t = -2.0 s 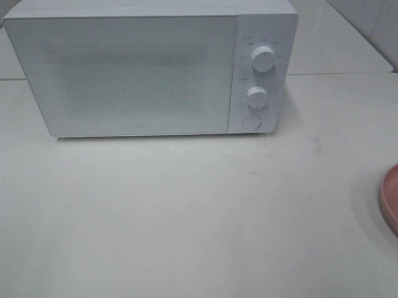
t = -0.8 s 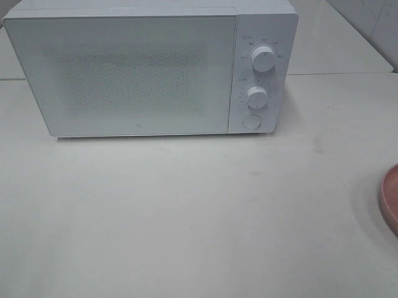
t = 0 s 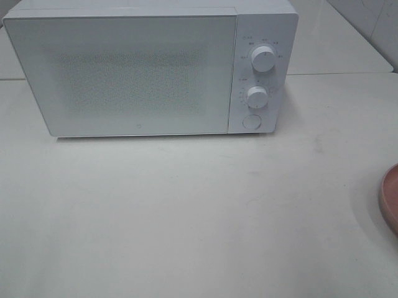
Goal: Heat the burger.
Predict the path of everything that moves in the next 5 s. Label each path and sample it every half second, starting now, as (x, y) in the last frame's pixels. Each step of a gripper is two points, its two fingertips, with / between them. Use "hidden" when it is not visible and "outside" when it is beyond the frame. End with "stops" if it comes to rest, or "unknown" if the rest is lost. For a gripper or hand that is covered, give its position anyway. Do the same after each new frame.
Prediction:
black robot gripper: outside outside outside outside (287, 106)/(290, 102) (266, 114)/(270, 112) (255, 131)/(259, 129) (262, 123)/(266, 125) (273, 132)/(274, 136) (274, 140)/(275, 145) (261, 140)/(261, 145)

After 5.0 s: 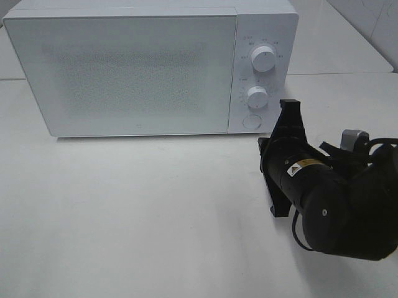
white microwave door: (127, 76) (127, 76) (127, 76) (127, 76) (127, 76) (124, 83) (105, 118) (75, 135) (71, 137) stops
black robot gripper: (261, 140)/(261, 145) (251, 127)/(252, 131) (250, 120)/(251, 124) (249, 119)/(249, 123) (249, 120)/(250, 124) (249, 120)/(250, 124) (249, 119)/(250, 123) (249, 117)/(250, 121) (249, 119)/(249, 124) (246, 137)/(254, 136) (243, 154)/(258, 149)

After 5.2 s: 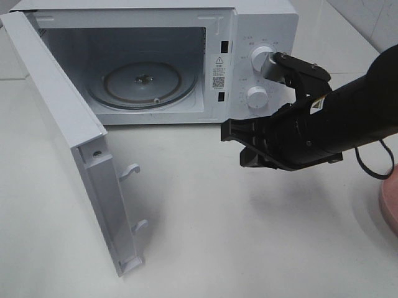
black robot gripper: (241, 161)/(260, 154) (290, 175)/(320, 167) (340, 189)/(381, 180) (369, 193)/(397, 185) (359, 210)/(397, 197) (366, 215)/(397, 202) (379, 218)/(396, 206) (379, 218)/(392, 208) (388, 217)/(396, 207) (392, 212)/(397, 202) (389, 204)/(394, 194)

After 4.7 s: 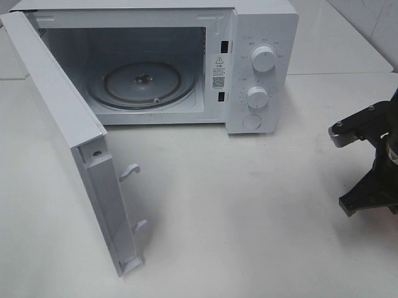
pink plate: hidden hidden (393, 165) (362, 159) (339, 153) (316, 148) (295, 145) (276, 140) (260, 140) (248, 145) (240, 148)
burger: hidden hidden (397, 138) (369, 123) (342, 116) (310, 110) (280, 108) (255, 103) (237, 105) (226, 112) (218, 116)
black robot gripper: (394, 210)/(397, 200) (386, 200)/(391, 190) (375, 191)/(380, 181) (358, 188)/(361, 178) (347, 184)/(349, 174) (334, 180)/(335, 169) (321, 175)/(320, 165) (307, 168)/(306, 157) (297, 165)/(295, 155) (292, 165)/(289, 155) (290, 163)/(287, 153)

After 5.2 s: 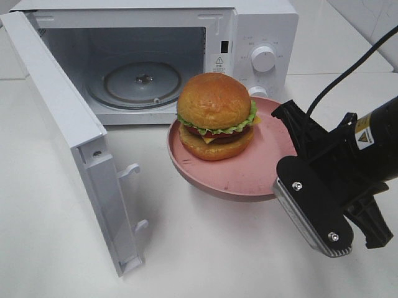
pink plate: (238, 148) (223, 130) (198, 118) (174, 106) (150, 94) (141, 91) (134, 87) (132, 82) (134, 77) (136, 80) (137, 83)
burger: (216, 116) (204, 99) (182, 88) (159, 78) (137, 69) (127, 68) (121, 65) (120, 60) (121, 55) (123, 60) (125, 62)
black robot gripper: (289, 163)/(286, 153) (272, 145)/(269, 135) (243, 129)/(239, 119) (216, 115)/(213, 106) (189, 101)/(187, 94) (176, 96)/(173, 89) (166, 91)/(163, 83) (161, 85)/(158, 78) (159, 80)/(157, 73) (160, 89)/(156, 74) (165, 118)/(157, 71)

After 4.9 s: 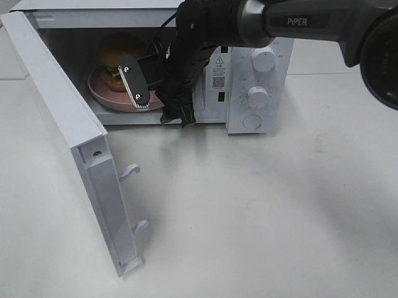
black robot gripper: (164, 117)/(155, 71) (172, 122)/(165, 73) (187, 132)/(180, 81) (211, 151)/(209, 95) (236, 170)/(237, 110) (273, 193)/(286, 135) (319, 219)/(349, 168) (363, 215)/(397, 168) outside outside outside

